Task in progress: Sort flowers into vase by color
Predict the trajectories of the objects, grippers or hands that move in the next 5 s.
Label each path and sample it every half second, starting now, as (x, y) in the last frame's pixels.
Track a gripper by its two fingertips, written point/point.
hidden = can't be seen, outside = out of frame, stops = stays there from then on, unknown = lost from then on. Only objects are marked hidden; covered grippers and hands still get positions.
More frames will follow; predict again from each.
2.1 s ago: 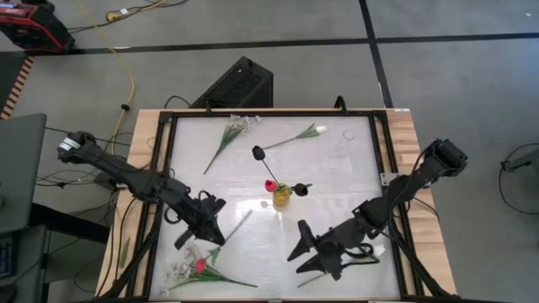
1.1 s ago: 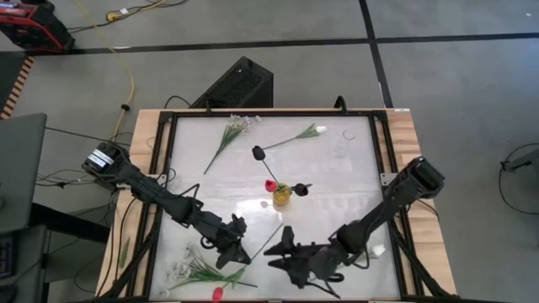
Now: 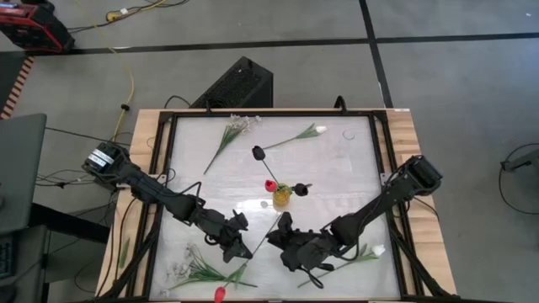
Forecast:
red tulip with long stem: (244, 264) (243, 266) (244, 278) (247, 290) (237, 251) (230, 224) (228, 219) (230, 217) (238, 204) (239, 186) (237, 180)
robot's left gripper: (252, 258)/(252, 258) (251, 260)/(251, 260) (254, 255)/(254, 257) (253, 232)/(251, 239) (249, 224)/(248, 231) (251, 226)/(249, 233) (252, 223)/(251, 229) (252, 226)/(252, 226) (259, 210)/(259, 211) (264, 188)/(264, 188) (263, 185)/(263, 185)
robot's right gripper: (268, 238)/(266, 233) (268, 235)/(266, 229) (273, 247)/(273, 247) (278, 264)/(278, 264) (268, 242)/(268, 242) (262, 231)/(262, 231) (262, 230)/(262, 228) (262, 233)/(262, 227) (283, 237)/(282, 225) (295, 227)/(296, 218) (297, 225)/(297, 217)

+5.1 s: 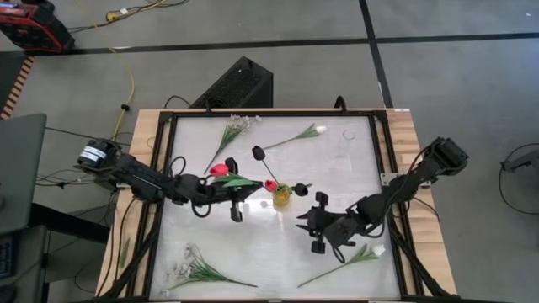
red tulip with long stem: (237, 179) (236, 175) (241, 172) (247, 172) (252, 173) (253, 169) (256, 167) (261, 174) (262, 178) (261, 182) (260, 186)
yellow vase: (281, 196) (281, 196) (281, 196) (281, 197) (281, 198) (280, 199) (278, 201) (274, 202) stops
black tulip with long stem: (265, 165) (265, 165) (265, 165) (265, 166) (265, 167) (265, 168) (262, 170) (258, 171) stops
robot's left gripper: (263, 184)/(263, 185) (263, 180)/(263, 180) (264, 178)/(264, 178) (264, 180)/(264, 180) (272, 182)/(272, 182) (272, 180)/(272, 180) (271, 181)/(271, 181) (271, 184)/(271, 184) (273, 188)/(273, 188) (267, 194)/(268, 201) (261, 195)/(260, 206)
robot's right gripper: (297, 224)/(298, 217) (297, 225)/(298, 217) (296, 223)/(297, 216) (293, 214)/(294, 207) (293, 205)/(295, 198) (291, 206)/(291, 199) (289, 202)/(290, 196) (285, 207)/(285, 200) (281, 212)/(282, 205) stops

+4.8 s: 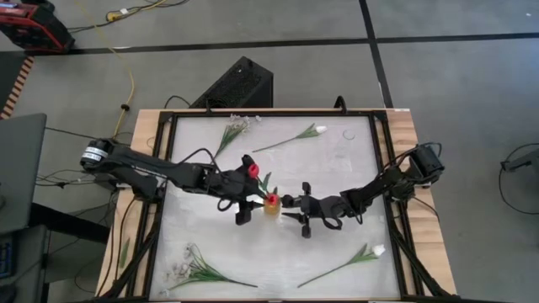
small white blossom sprig: (232, 138) (232, 138) (232, 138) (232, 138) (232, 138) (232, 138) (233, 135) (236, 130) (239, 126) (253, 125) (270, 126)
robot's left gripper: (264, 195)/(264, 205) (249, 196)/(249, 206) (235, 217)/(232, 227) (226, 217)/(224, 226) (215, 200)/(213, 210) (219, 174)/(223, 182) (212, 148)/(219, 153) (214, 154)/(219, 159) (223, 145)/(224, 145) (238, 147)/(238, 147) (256, 149)/(256, 149)
robot's right gripper: (281, 213)/(282, 207) (284, 214)/(284, 207) (290, 217)/(290, 211) (290, 218)/(290, 211) (293, 222)/(293, 216) (297, 234)/(296, 227) (295, 230)/(295, 224) (297, 230)/(296, 224) (296, 230)/(296, 224) (293, 203)/(294, 197) (285, 165)/(286, 159)

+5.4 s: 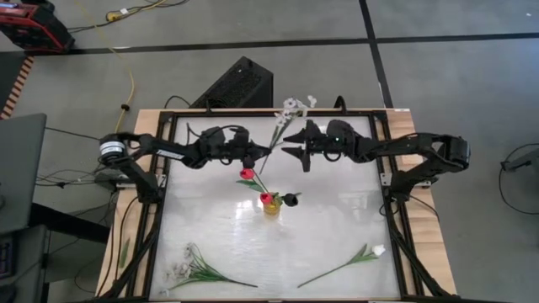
small white blossom sprig: (284, 127) (293, 124) (296, 125) (300, 126) (328, 117) (366, 105) (365, 107) (357, 118) (346, 130) (341, 126) (338, 122)
robot's left gripper: (271, 151)/(271, 151) (280, 147)/(280, 147) (283, 151)/(283, 151) (283, 150)/(283, 152) (259, 151)/(262, 158) (241, 151)/(244, 157) (242, 153)/(245, 159) (242, 153)/(245, 159) (241, 155)/(244, 161) (244, 182)/(244, 189) (236, 234)/(231, 242)
robot's right gripper: (281, 149)/(283, 140) (280, 148)/(282, 137) (279, 148)/(281, 137) (280, 143)/(280, 142) (310, 137)/(310, 136) (351, 119)/(352, 118) (355, 117)/(356, 117) (349, 130)/(354, 126) (352, 138)/(362, 130) (351, 170)/(355, 161) (344, 196)/(343, 185)

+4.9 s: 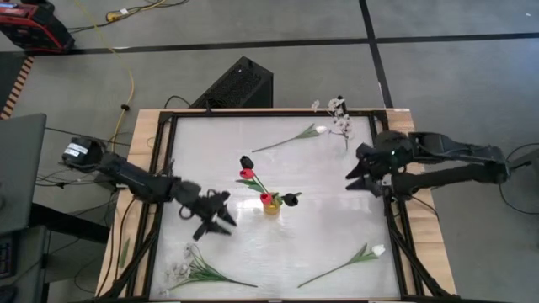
large white blossom sprig: (203, 272) (203, 272) (203, 272) (204, 265) (201, 241) (191, 204) (191, 163) (213, 145) (230, 141) (244, 138) (248, 138)
robot's left gripper: (236, 226)/(232, 234) (225, 255)/(222, 265) (221, 269)/(218, 279) (214, 267)/(213, 272) (211, 241)/(211, 242) (206, 189)/(206, 189) (202, 156)/(202, 156) (223, 131)/(223, 131) (243, 128)/(243, 128) (258, 125)/(258, 125) (261, 127)/(261, 127)
robot's right gripper: (346, 190)/(346, 179) (340, 225)/(338, 213) (339, 244)/(338, 230) (337, 246)/(335, 231) (317, 264)/(312, 248) (325, 233)/(323, 216) (320, 182)/(314, 168) (294, 132)/(292, 121) (279, 114)/(276, 108) (276, 106)/(272, 99) (271, 109)/(268, 104)

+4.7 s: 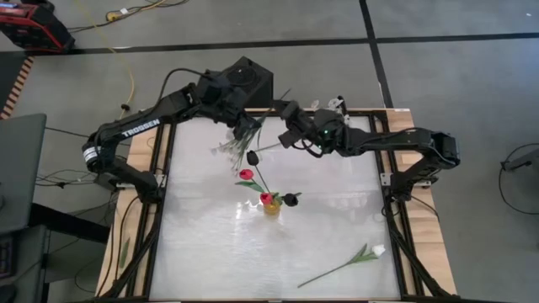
large white blossom sprig: (248, 137) (247, 139) (246, 141) (298, 124) (366, 106) (389, 96) (390, 96) (390, 96) (379, 96) (353, 103) (335, 114)
robot's left gripper: (260, 124)/(260, 124) (261, 127)/(261, 127) (261, 119)/(263, 123) (232, 100)/(236, 106) (225, 123)/(228, 128) (230, 135)/(232, 141) (231, 138)/(233, 144) stops
robot's right gripper: (275, 107)/(272, 100) (268, 110)/(266, 107) (267, 113)/(267, 113) (294, 118)/(294, 117) (355, 117)/(356, 115) (371, 113)/(371, 112) (367, 114)/(368, 114) (364, 114)/(365, 113) (358, 114)/(359, 114) (347, 119)/(352, 116) (339, 129)/(347, 121)

